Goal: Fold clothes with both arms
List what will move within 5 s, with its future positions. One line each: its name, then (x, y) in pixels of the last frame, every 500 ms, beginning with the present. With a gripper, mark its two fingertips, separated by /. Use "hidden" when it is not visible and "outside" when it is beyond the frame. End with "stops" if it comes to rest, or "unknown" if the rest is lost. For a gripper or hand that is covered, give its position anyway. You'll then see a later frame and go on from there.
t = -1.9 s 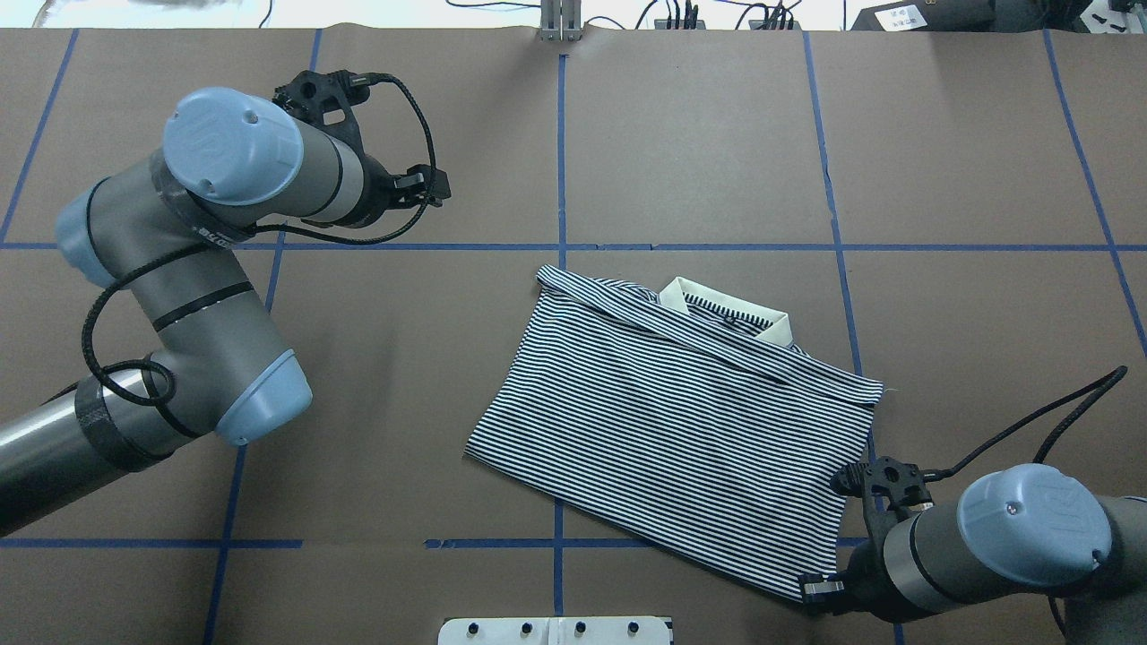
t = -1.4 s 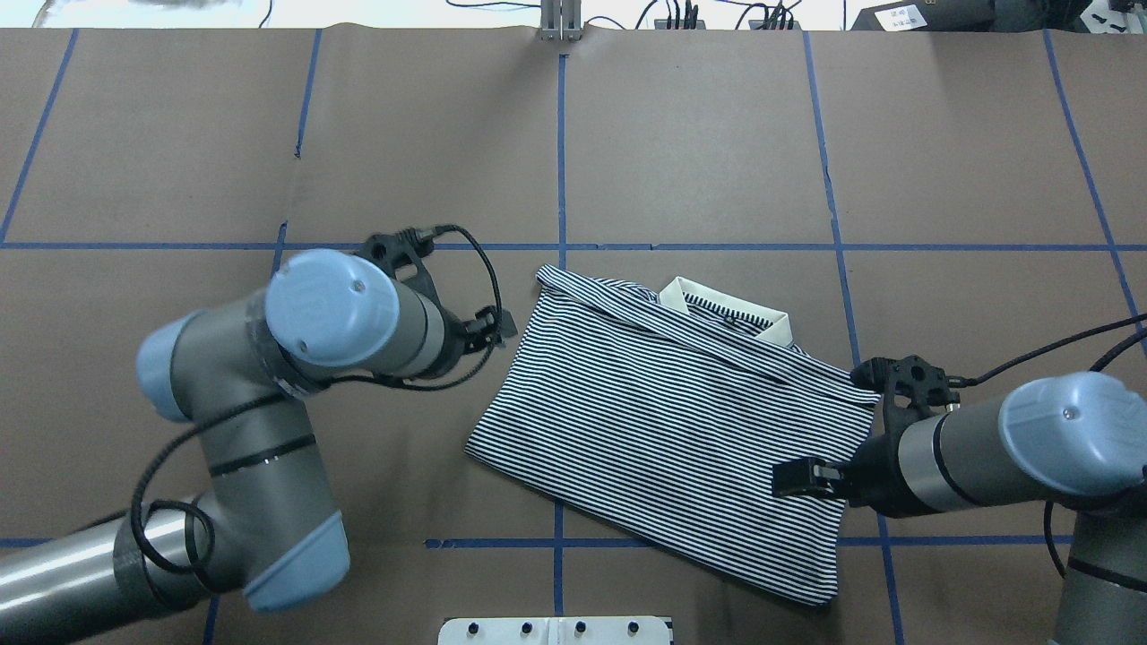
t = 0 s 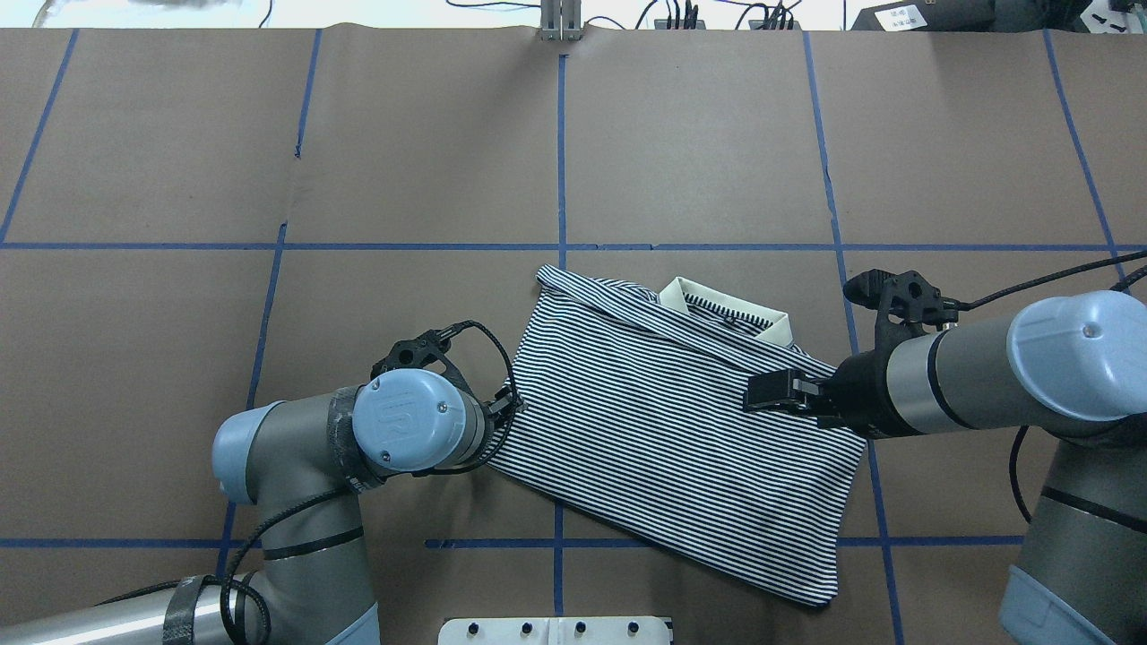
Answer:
striped shirt with white collar: (677, 426) (677, 426) (676, 426) (660, 419) (629, 388) (597, 357) (565, 325) stops
robot's left gripper: (454, 449)/(506, 416) (468, 448)/(500, 428) (478, 443)/(479, 442) (452, 383)/(453, 382) (432, 265)/(433, 264) (462, 176)/(463, 176) (467, 137)/(475, 136) (435, 146)/(488, 145) (391, 181)/(455, 180) (360, 215)/(431, 214) (353, 221)/(424, 220)
robot's right gripper: (745, 403)/(813, 418) (745, 404)/(813, 418) (746, 402)/(814, 417) (746, 402)/(814, 417) (742, 397)/(809, 412) (736, 385)/(803, 400) (737, 376)/(803, 391) (733, 353)/(801, 361) (667, 329)/(735, 328) (633, 359)/(700, 354) (622, 391)/(688, 383)

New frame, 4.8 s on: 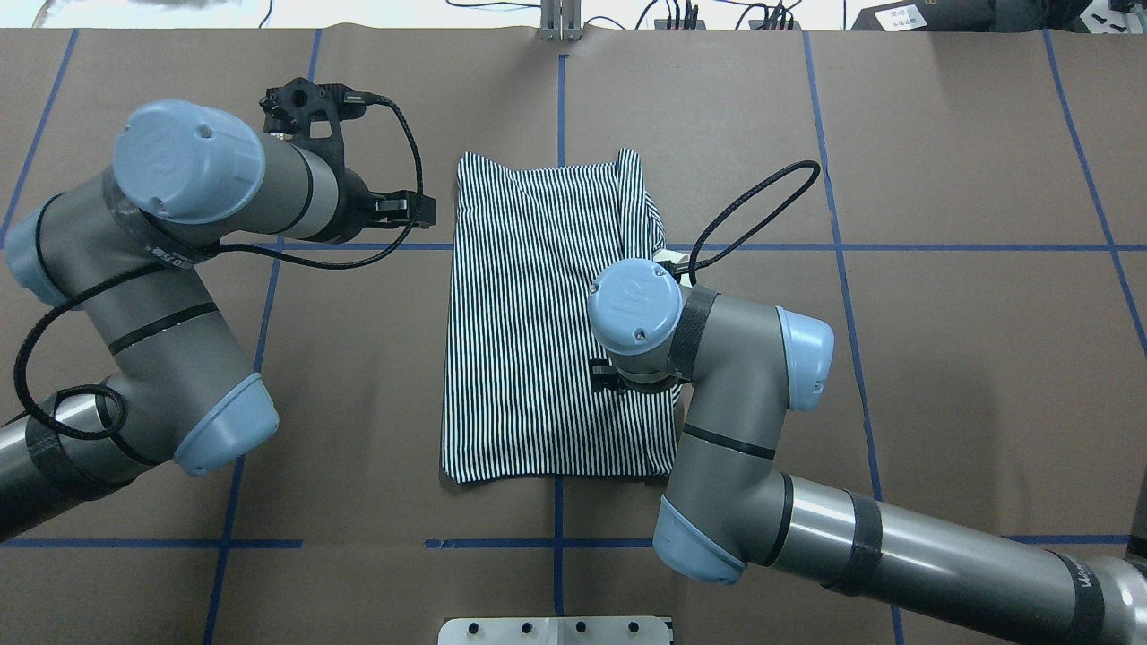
robot's left gripper: (353, 221)/(424, 219) (353, 222)/(424, 221) (353, 223)/(425, 221) (357, 225)/(428, 223) (367, 236)/(438, 232) (366, 237)/(437, 233) (366, 238)/(436, 234) (366, 237)/(436, 234) (367, 237)/(438, 233) (371, 236)/(441, 232) (376, 235)/(446, 231)
robot's right gripper: (623, 386)/(689, 378) (630, 396)/(695, 386) (648, 395)/(713, 382) (676, 386)/(742, 372) (712, 378)/(779, 361) (658, 353)/(722, 335) (650, 353)/(713, 334) (657, 360)/(720, 341) (653, 372)/(716, 352) (660, 376)/(723, 355) (697, 362)/(762, 343)

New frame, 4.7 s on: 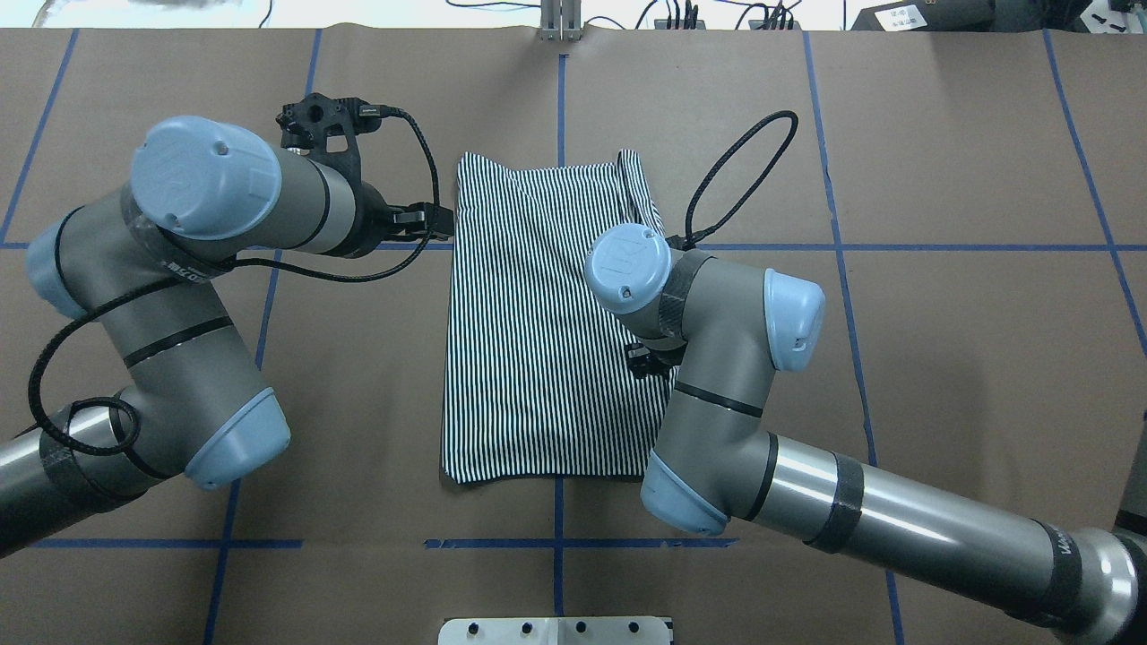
robot's left gripper: (372, 235)/(443, 231) (378, 238)/(448, 234) (377, 239)/(447, 235) (342, 225)/(413, 226) (313, 220)/(384, 224) (312, 222)/(383, 226) (314, 226)/(385, 228) (369, 342)/(435, 315) (415, 458)/(477, 420) (422, 474)/(480, 436) (429, 479)/(484, 444)
robot's right gripper: (668, 373)/(731, 352) (724, 361)/(790, 341) (708, 325)/(774, 305) (625, 272)/(686, 254) (620, 249)/(679, 230) (669, 221)/(727, 200) (717, 191)/(779, 172) (701, 208)/(767, 200) (707, 222)/(775, 222) stops

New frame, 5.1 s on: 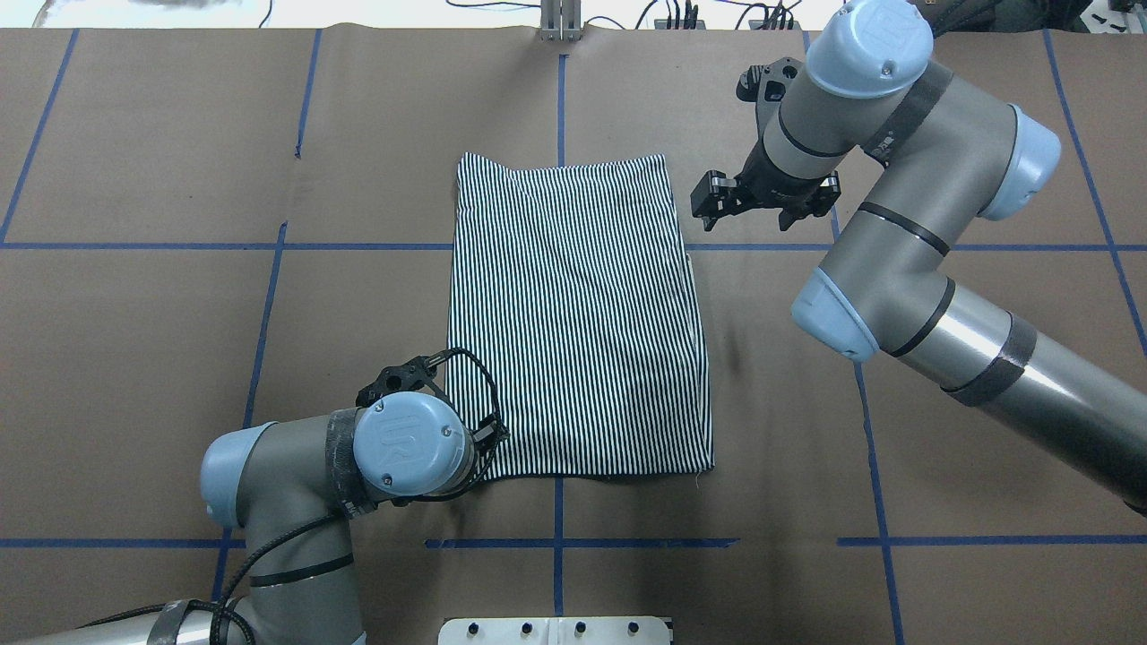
robot's left gripper: (431, 479)/(485, 445) (442, 472)/(477, 450) (461, 459)/(464, 457) stops
robot's right gripper: (707, 225)/(776, 225) (707, 226)/(776, 225) (708, 230)/(777, 230) (669, 291)/(739, 307) (613, 388)/(674, 425) (599, 420)/(650, 468) (598, 428)/(648, 476) (607, 445)/(657, 492) (612, 448)/(650, 485) (616, 451)/(642, 475) (622, 458)/(625, 461)

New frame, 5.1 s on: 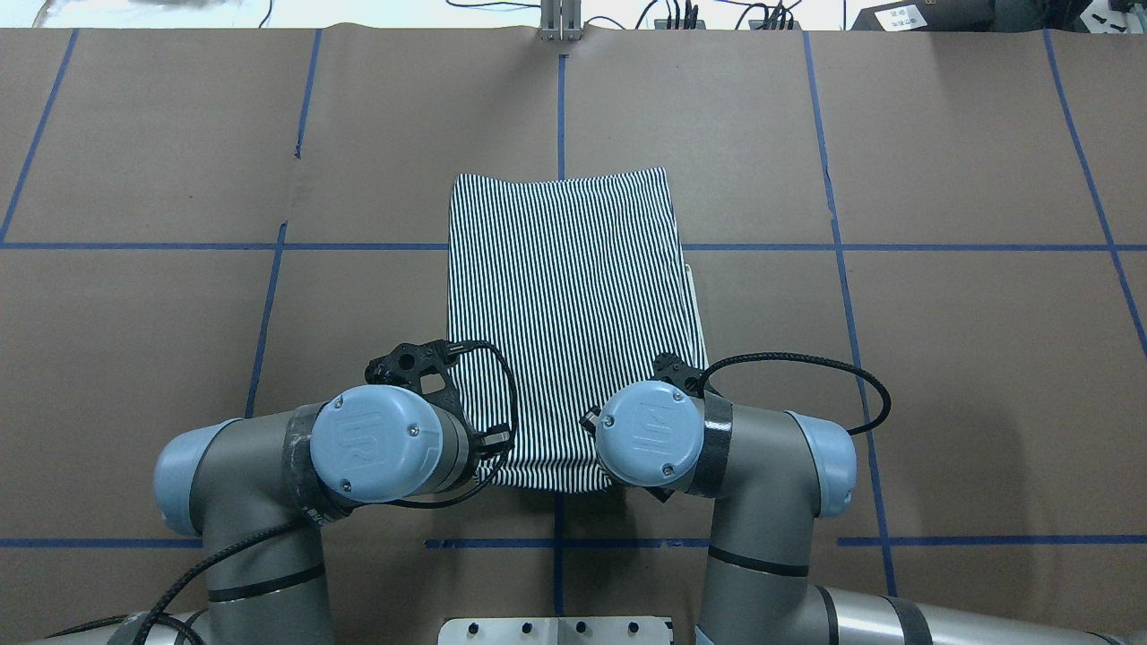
striped shirt with white collar: (572, 335) (563, 364) (554, 380) (552, 335) (550, 318) (548, 303) (547, 290) stops
robot's left gripper: (469, 456)/(472, 455) (476, 504)/(479, 503) (464, 517)/(467, 516) (462, 420)/(465, 419) (466, 349)/(470, 347) (455, 281)/(460, 278) (398, 191)/(436, 168) (354, 175)/(413, 146) (267, 149)/(329, 126) (255, 148)/(318, 126) (254, 147)/(317, 125)
robot's right gripper: (620, 457)/(623, 460) (609, 477)/(613, 480) (600, 490)/(603, 493) (599, 399)/(602, 402) (574, 310)/(578, 312) (571, 253)/(575, 257) (577, 158)/(614, 185) (562, 163)/(620, 187) (560, 238)/(621, 234) (589, 240)/(647, 222) (701, 184)/(757, 155)

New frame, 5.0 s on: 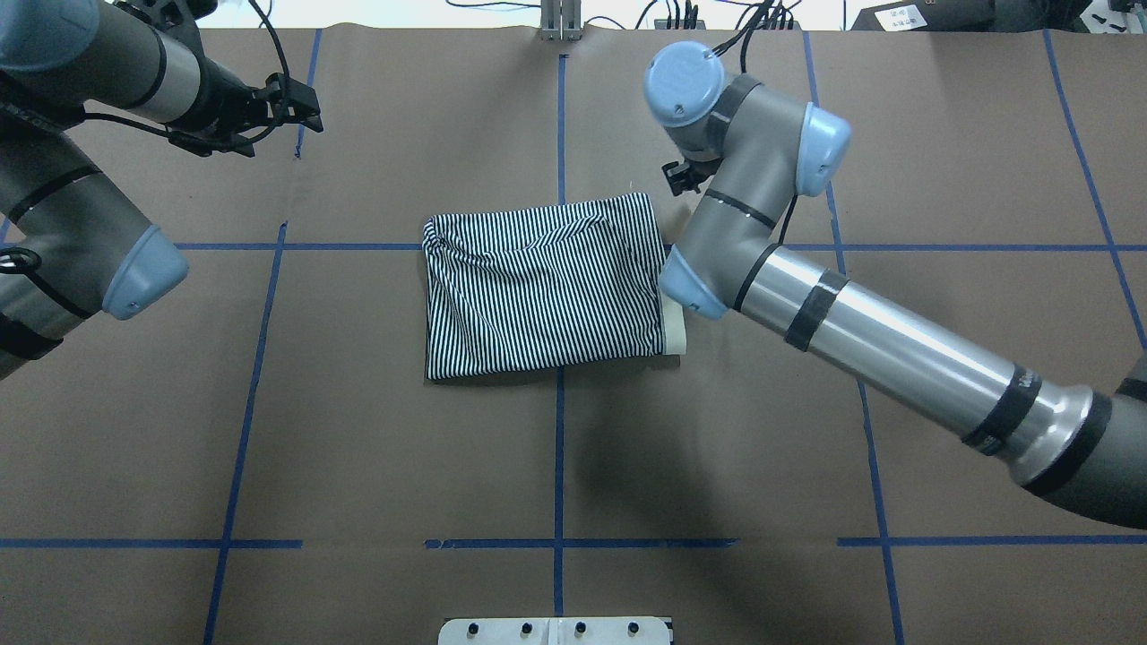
robot's left gripper: (255, 147)/(318, 125) (173, 120)/(239, 103) outside outside outside outside outside stops
robot's right gripper: (694, 189)/(749, 161) (825, 122)/(887, 95) (1073, 131)/(1136, 113) outside outside outside outside outside stops

